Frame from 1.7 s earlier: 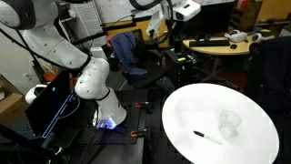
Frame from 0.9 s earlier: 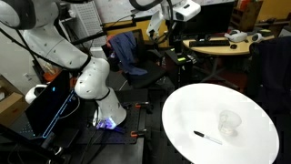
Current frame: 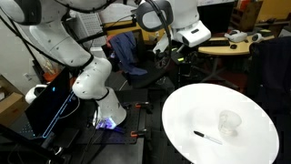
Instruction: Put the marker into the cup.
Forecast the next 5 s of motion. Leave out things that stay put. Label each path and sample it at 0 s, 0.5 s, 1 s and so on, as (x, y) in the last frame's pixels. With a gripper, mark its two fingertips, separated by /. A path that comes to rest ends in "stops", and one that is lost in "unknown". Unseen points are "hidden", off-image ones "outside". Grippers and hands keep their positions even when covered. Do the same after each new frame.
gripper: (190, 77)/(195, 64) (198, 93)/(204, 79) (202, 108)/(208, 94) (199, 121)/(205, 107) (198, 125)/(204, 110) (197, 125)/(203, 111) (198, 126)/(202, 112) (197, 132)/(201, 118) (202, 136)/(206, 122) (199, 137)/(204, 124) (197, 138)/(202, 126)

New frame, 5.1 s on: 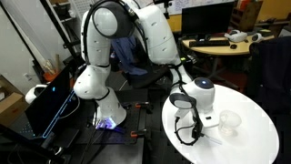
marker with black cap: (208, 138) (208, 138) (208, 138) (209, 138) (210, 139) (212, 139) (218, 137) (228, 129) (235, 120) (240, 112) (243, 112)
gripper: (197, 139)/(202, 126) (197, 140)/(202, 127) (199, 138)/(202, 131) (200, 136)/(201, 134) (201, 138)/(202, 135) (201, 138)/(202, 136) (206, 135)/(207, 132) (214, 128)/(215, 126) (224, 119)/(224, 117) (229, 113)/(230, 111) (233, 114)/(234, 112)

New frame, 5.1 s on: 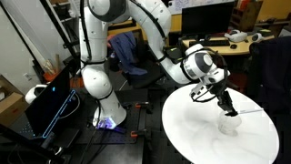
marker with black cap: (244, 112) (245, 113) (247, 113) (246, 111) (246, 109) (245, 111) (241, 113) (233, 123) (231, 126) stops
gripper: (234, 115)/(234, 113) (235, 117)/(235, 115) (238, 116)/(238, 115) (237, 115)/(237, 113) (237, 112)/(237, 110) (236, 116)/(237, 114) (233, 117)/(233, 116) (231, 118)/(232, 113) stops

